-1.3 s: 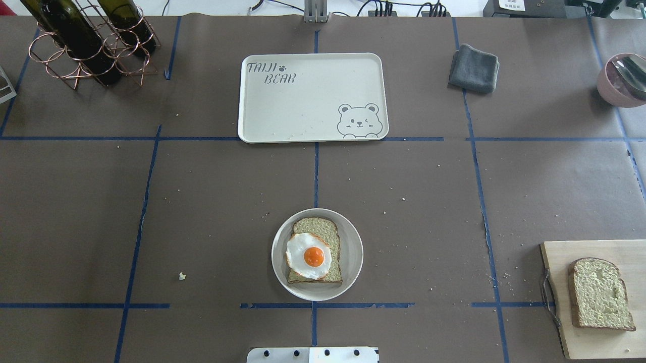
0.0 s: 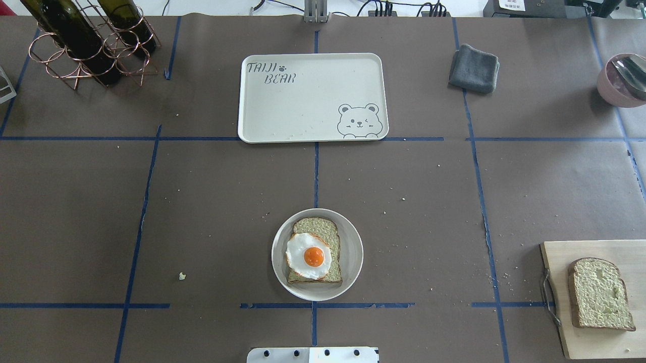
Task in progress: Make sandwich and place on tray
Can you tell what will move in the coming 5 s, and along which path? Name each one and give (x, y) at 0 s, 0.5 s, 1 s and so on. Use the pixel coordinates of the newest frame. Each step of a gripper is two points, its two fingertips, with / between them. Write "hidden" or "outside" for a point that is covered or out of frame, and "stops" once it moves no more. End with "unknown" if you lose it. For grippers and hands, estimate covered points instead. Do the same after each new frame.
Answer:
plain bread slice: (601, 294) (601, 294) (601, 294) (601, 294) (601, 294) (601, 294) (601, 294) (601, 294) (601, 294) (602, 294) (587, 289)
robot's left gripper: outside outside outside/(26, 103) (41, 108)/(75, 114) (64, 119)/(97, 123) stops
robot's right gripper: outside (635, 139)/outside (612, 173)/outside (609, 229)/(644, 234) (619, 274)/outside (613, 284)/(645, 285) (608, 288)/(638, 289) (610, 291)/(636, 292) (607, 294)/(630, 294) (608, 294)/(619, 294) (603, 289)/(608, 289)

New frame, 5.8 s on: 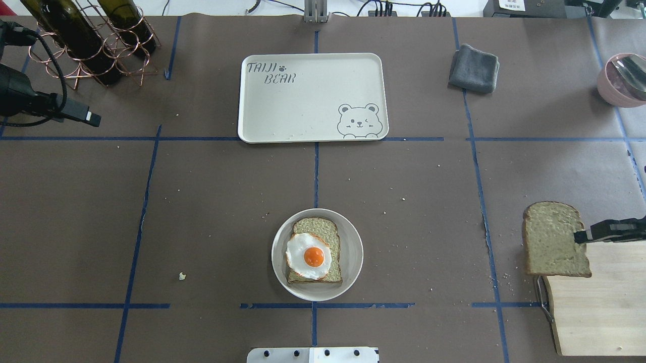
plain bread slice: (555, 239) (457, 191) (350, 214) (319, 241) (316, 248) stops
robot's left gripper: (65, 118)/(98, 123) (65, 120)/(98, 124) (65, 120)/(99, 124) (65, 121)/(98, 125) (64, 122)/(97, 125) (67, 120)/(100, 124) (104, 125)/(138, 125) (177, 166)/(213, 162) (231, 211)/(265, 207) (252, 240)/(277, 238) (260, 252)/(279, 251)
robot's right gripper: (573, 238)/(576, 239) (477, 185)/(480, 185) (371, 213)/(374, 214) (338, 244)/(341, 244) (336, 252)/(339, 252) (324, 241)/(344, 243) (343, 196)/(379, 206) (394, 159)/(432, 169) (463, 158)/(503, 157) (514, 154)/(554, 149) (528, 154)/(568, 148)

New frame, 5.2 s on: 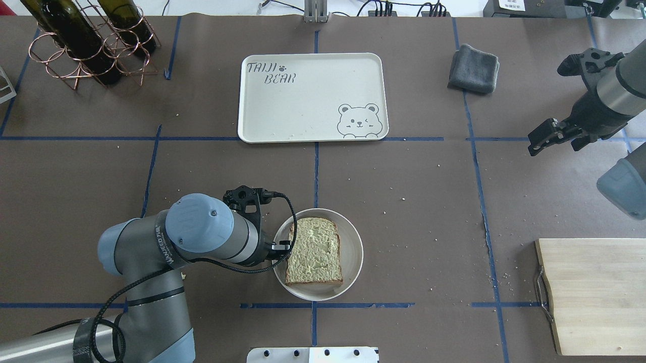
plain bread slice: (314, 251) (314, 251) (319, 250) (325, 245) (321, 224) (308, 136) (307, 100) (307, 80) (312, 79) (316, 84) (316, 84)
round white plate: (317, 254) (317, 254) (321, 252) (326, 248) (324, 228) (312, 144) (308, 108) (308, 87) (312, 85) (314, 90) (314, 90)
bread slice with egg topping: (314, 251) (314, 251) (319, 250) (324, 247) (320, 227) (309, 146) (307, 111) (307, 90) (311, 87) stops
fried egg: hidden hidden hidden hidden hidden (306, 147) (305, 110) (306, 89) (310, 87) (312, 92) (312, 92)
robot's left gripper: (262, 256)/(281, 256) (268, 261)/(283, 261) (277, 261)/(279, 261) (281, 247)/(282, 247) (271, 205)/(273, 204) (271, 161)/(273, 160) (276, 127)/(277, 125) (283, 108)/(284, 106) (290, 115)/(291, 113) (274, 124)/(286, 104) (225, 126)/(251, 100)
robot's right gripper: (529, 153)/(569, 148) (532, 151)/(571, 147) (535, 149)/(574, 145) (550, 146)/(590, 141) (595, 146)/(633, 138) outside outside stops

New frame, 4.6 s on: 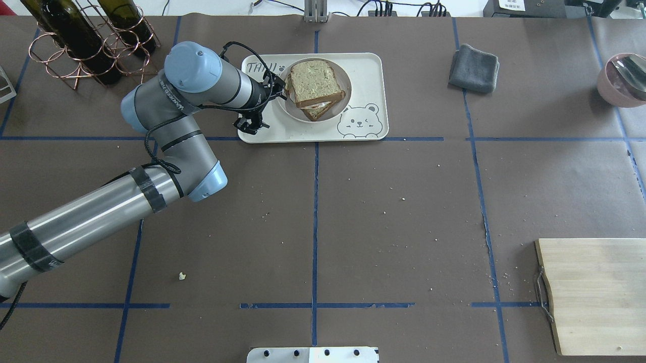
robot's left gripper: (266, 124)/(281, 101) (213, 124)/(240, 99) (128, 115)/(166, 100) outside/(45, 103) outside outside outside outside outside stops

